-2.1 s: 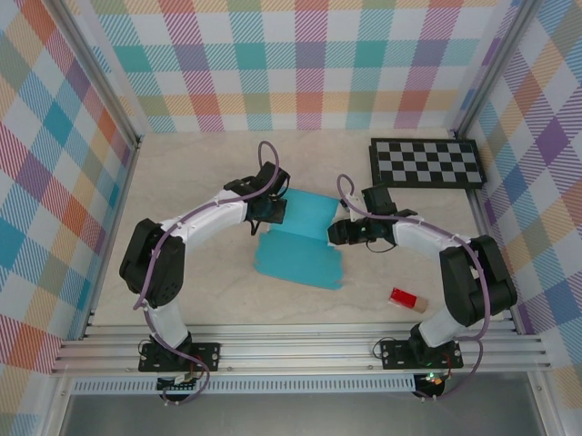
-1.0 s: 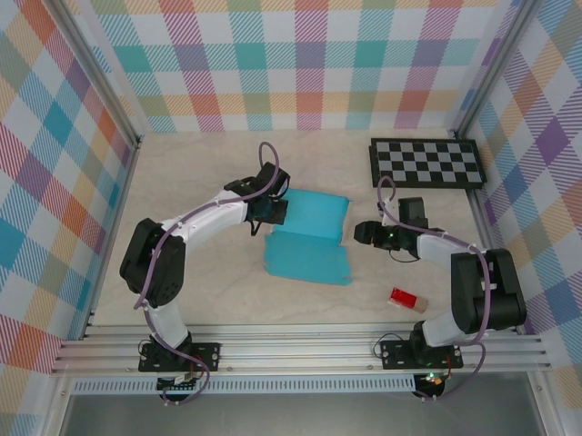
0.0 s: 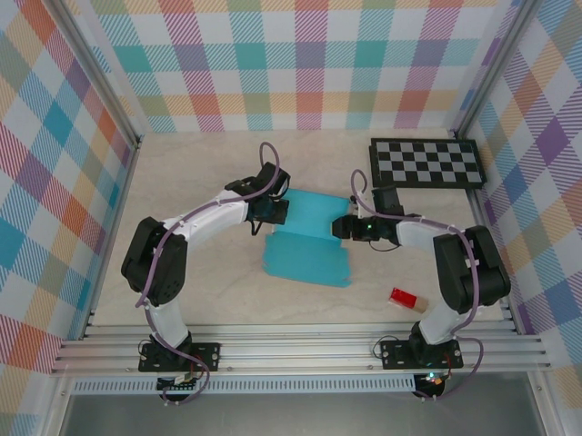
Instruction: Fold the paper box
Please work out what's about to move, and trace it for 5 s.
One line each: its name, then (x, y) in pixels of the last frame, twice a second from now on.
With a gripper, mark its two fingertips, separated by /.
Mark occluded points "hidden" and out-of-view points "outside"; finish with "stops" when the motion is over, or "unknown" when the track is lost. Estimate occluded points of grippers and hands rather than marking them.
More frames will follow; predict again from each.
teal paper box: (307, 237) (309, 239) (305, 244) (305, 242) (305, 241) (306, 239) (311, 237) (317, 236) (323, 235) (322, 235) (317, 236)
robot's right gripper: (331, 230)/(342, 231) (347, 232)/(357, 234) (350, 238)/(358, 240) (338, 237)/(345, 238) (332, 237)/(340, 237) (334, 237)/(342, 236) (343, 232)/(345, 232) (347, 228)/(347, 228) (348, 227)/(350, 227) (347, 231)/(356, 232) (349, 224)/(365, 226)

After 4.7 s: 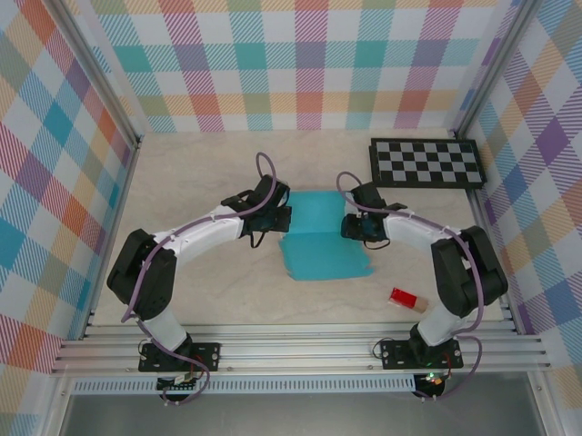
teal paper box: (321, 235) (315, 236) (316, 235) (318, 234) (323, 234) (323, 234) (323, 234) (325, 234) (324, 235) (319, 240) (316, 251)
robot's right gripper: (348, 230)/(361, 232) (348, 220)/(364, 222) (340, 211)/(349, 211) (346, 212)/(346, 212) (349, 210)/(351, 211) (343, 217)/(344, 217) (345, 218)/(351, 218) (346, 218)/(351, 218) (347, 217)/(363, 220) (351, 203)/(368, 205) (340, 186)/(354, 180)

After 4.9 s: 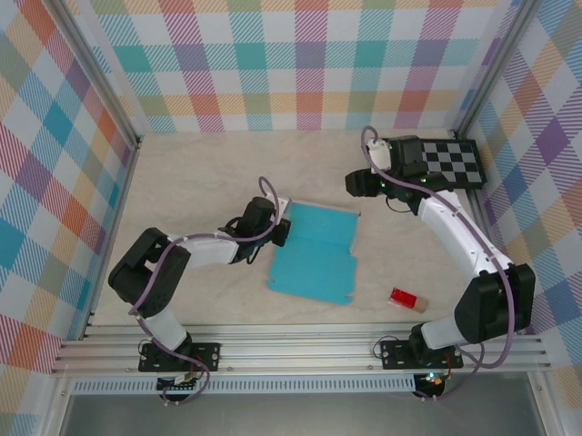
teal paper box: (316, 252) (316, 247) (316, 243) (316, 240) (316, 240) (316, 240) (317, 240) (317, 242) (317, 245) stops
robot's left gripper: (286, 222)/(287, 222) (288, 212)/(289, 213) (282, 207)/(289, 210) (268, 197)/(287, 203) (262, 189)/(280, 179) (269, 201)/(284, 192) (282, 199)/(290, 194) (283, 199)/(289, 196) (284, 204)/(287, 203) stops
robot's right gripper: (347, 182)/(363, 178) (337, 198)/(350, 192) (358, 200)/(372, 203) (359, 200)/(373, 206) (362, 190)/(376, 198) (357, 190)/(369, 197) (352, 193)/(361, 199) (350, 199)/(358, 204) (352, 205)/(355, 207) stops

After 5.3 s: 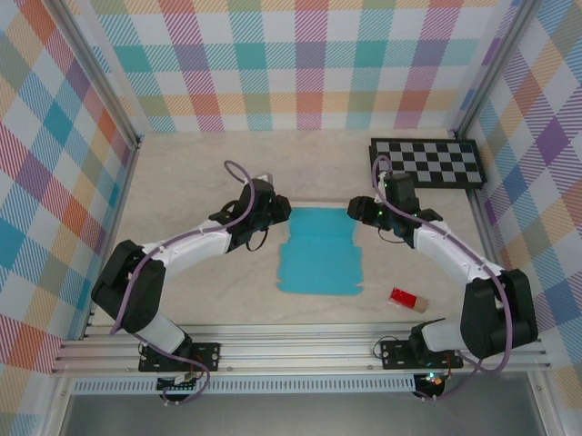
teal paper box: (320, 249) (317, 246) (317, 246) (316, 243) (308, 228) (307, 217) (324, 221) (321, 205) (322, 209) stops
robot's left gripper: (282, 206)/(286, 204) (251, 203)/(259, 200) (242, 215)/(249, 211) (238, 220)/(246, 217) (237, 223)/(244, 220) (227, 216)/(234, 212) (232, 208)/(241, 203) (247, 211)/(259, 207) (266, 206)/(279, 205) (272, 198)/(283, 198) (280, 194)/(285, 194)
robot's right gripper: (350, 208)/(362, 212) (341, 194)/(354, 184) (315, 209)/(316, 194) (309, 203)/(308, 198) (307, 201)/(307, 201) (339, 180)/(339, 180) (353, 249)/(357, 252) (344, 234)/(355, 241) (352, 189)/(369, 185) (359, 173)/(365, 168) (354, 174)/(359, 170)

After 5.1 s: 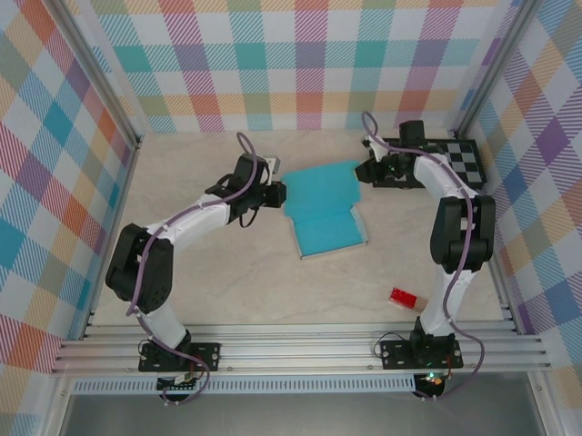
teal paper box: (325, 209) (323, 211) (327, 214) (331, 218) (333, 220) (335, 218) (333, 213) (334, 215) (333, 215) (331, 212) (329, 209)
robot's left gripper: (281, 192)/(285, 193) (280, 192)/(282, 192) (284, 194)/(290, 195) (287, 195)/(293, 195) (293, 193)/(296, 193) (299, 194)/(299, 194) (291, 196)/(292, 196) (293, 196)/(293, 196) (292, 195)/(292, 196) (292, 186)/(292, 186) (294, 185)/(295, 185)
robot's right gripper: (354, 173)/(357, 170) (349, 178)/(352, 175) (361, 185)/(365, 182) (362, 188)/(366, 184) (365, 196)/(369, 192) (365, 195)/(370, 191) (373, 191)/(379, 187) (366, 185)/(370, 183) (362, 188)/(362, 188) (358, 175)/(358, 175) (358, 178)/(358, 178)

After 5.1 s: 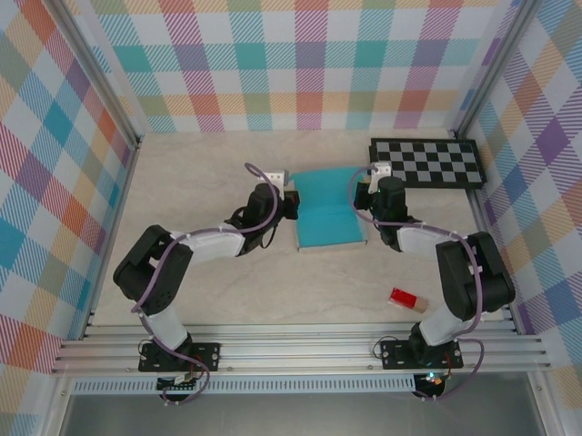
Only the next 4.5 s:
teal paper box: (329, 208) (330, 225) (332, 243) (317, 212) (315, 178) (321, 178) (311, 198) (311, 199) (311, 201) (315, 192)
robot's left gripper: (297, 193)/(297, 193) (299, 215)/(299, 215) (296, 237)/(296, 238) (298, 211)/(298, 211) (292, 181)/(292, 182) (252, 149)/(262, 152) (274, 166)/(281, 173) (270, 172)/(277, 179) (269, 172)/(273, 177) (276, 171)/(277, 171)
robot's right gripper: (360, 183)/(360, 183) (364, 207)/(364, 207) (368, 235)/(368, 235) (362, 216)/(362, 216) (342, 166)/(342, 166) (357, 163)/(357, 163) (345, 174)/(345, 174) (345, 178)/(345, 178) (346, 177)/(346, 177) (349, 170)/(349, 170)

